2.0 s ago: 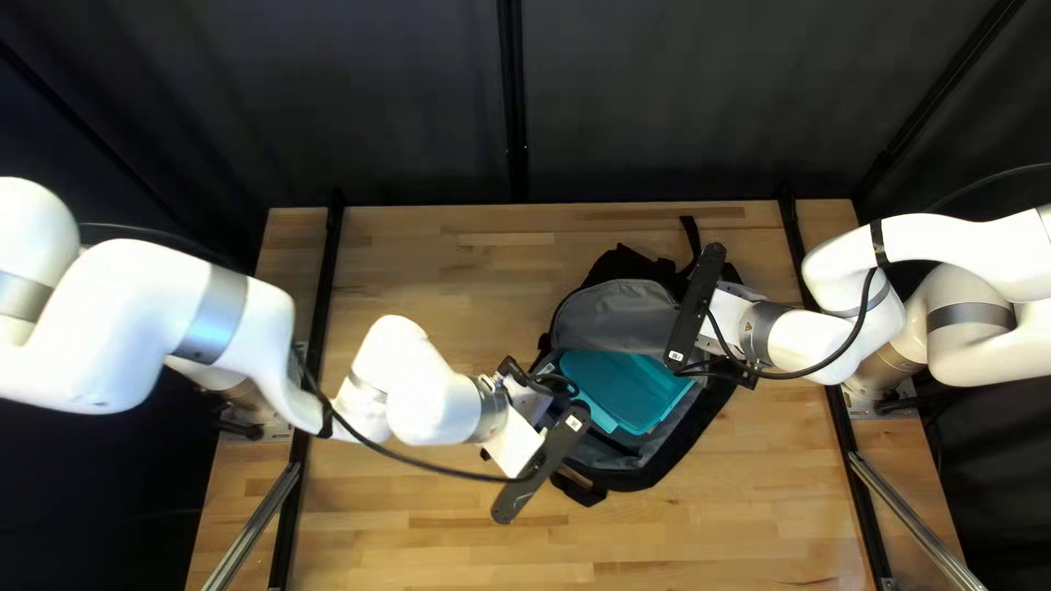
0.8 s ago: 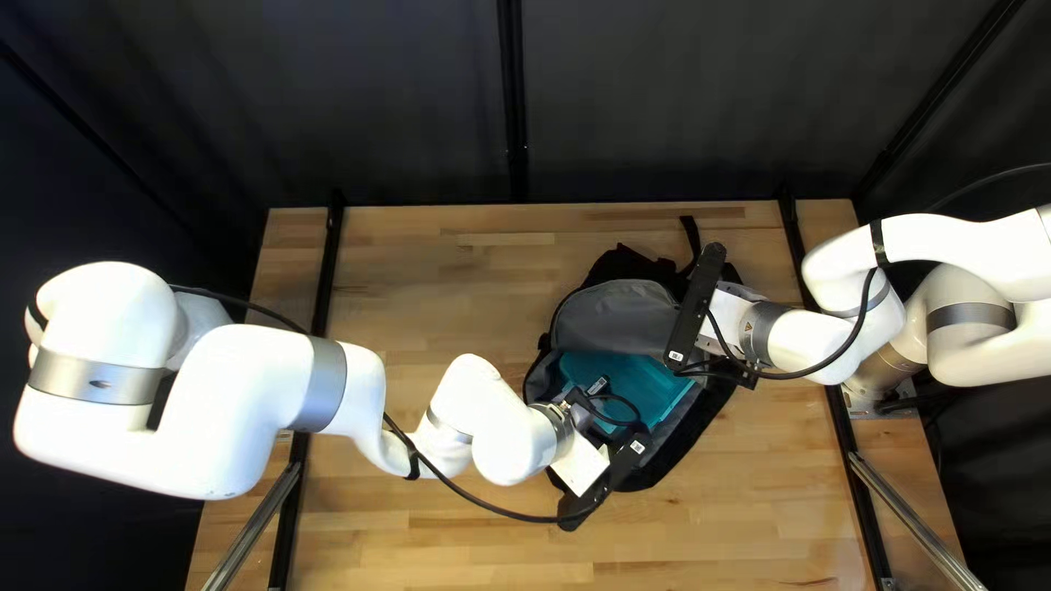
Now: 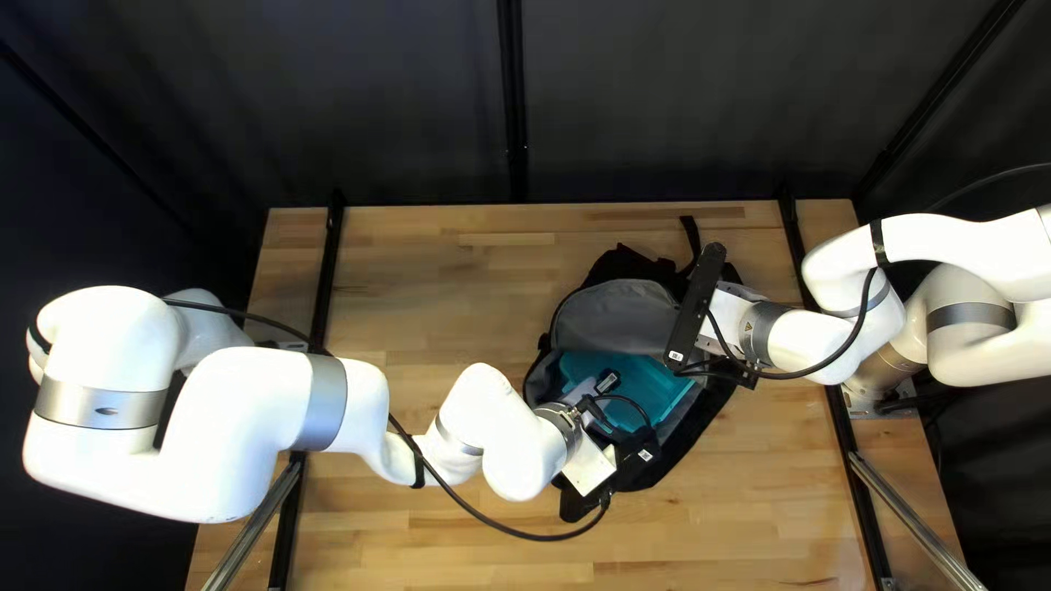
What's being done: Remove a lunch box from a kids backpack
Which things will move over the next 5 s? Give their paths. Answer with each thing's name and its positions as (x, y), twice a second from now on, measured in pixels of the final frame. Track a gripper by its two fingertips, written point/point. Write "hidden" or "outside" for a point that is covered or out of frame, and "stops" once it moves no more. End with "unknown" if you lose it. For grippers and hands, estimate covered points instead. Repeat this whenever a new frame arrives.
teal lunch box: (627, 384) (627, 384) (627, 384) (627, 385) (627, 386) (624, 386) (619, 387) (594, 387) (538, 381) (485, 334) (441, 274)
robot's left gripper: (610, 379)/(572, 414) (608, 385)/(570, 418) (610, 368)/(574, 403) (615, 365)/(577, 400) (597, 389)/(597, 389) (595, 399)/(595, 399) (584, 404)/(584, 404) (567, 408)/(567, 408) (518, 392)/(518, 392) (474, 327)/(474, 327) (421, 248)/(421, 248)

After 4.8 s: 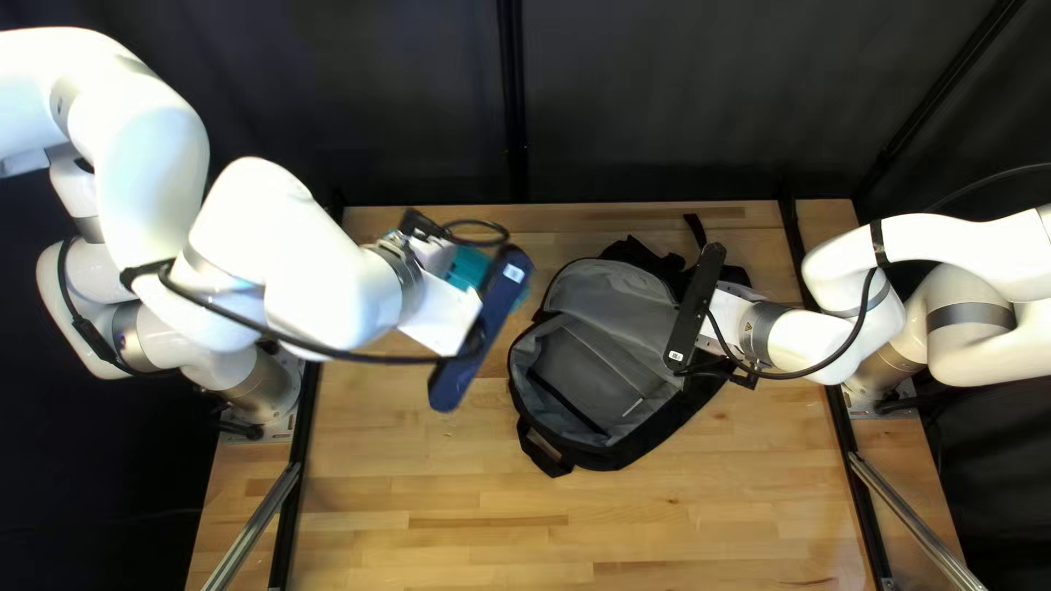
teal lunch box: (460, 291) (405, 241) (425, 234) (445, 227) (454, 229) (451, 240) (449, 252) stops
robot's left gripper: (441, 266)/(441, 266) (406, 227)/(406, 227) (431, 234)/(431, 234) (444, 240)/(444, 240) (441, 258)/(441, 258) (444, 275)/(444, 275) (436, 268)/(450, 310) (438, 283)/(454, 331) (452, 294)/(467, 351) (493, 285)/(497, 354) (501, 274)/(500, 348)
robot's right gripper: (680, 303)/(680, 303) (680, 303)/(680, 303) (680, 303)/(680, 303) (680, 303)/(680, 303) (680, 303)/(680, 303) (680, 303)/(680, 303) (680, 303)/(680, 303) (680, 303)/(680, 303) (680, 303)/(680, 303) (680, 303)/(680, 303) (675, 330)/(693, 279)

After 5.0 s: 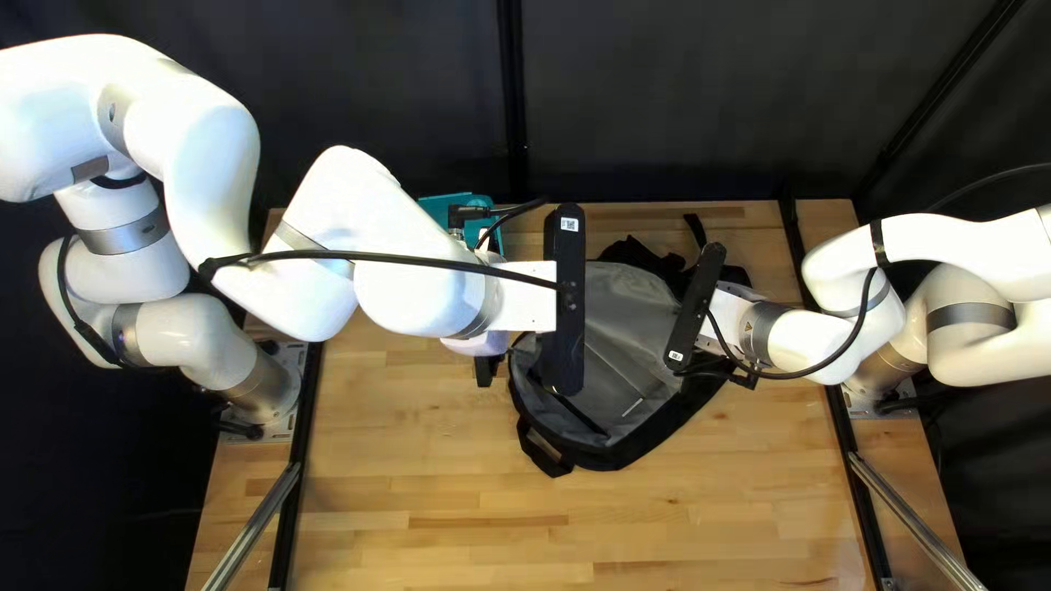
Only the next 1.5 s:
robot's right gripper: (675, 330)/(693, 279) (678, 336)/(696, 283) (697, 368)/(717, 309) (739, 303)/(762, 239)

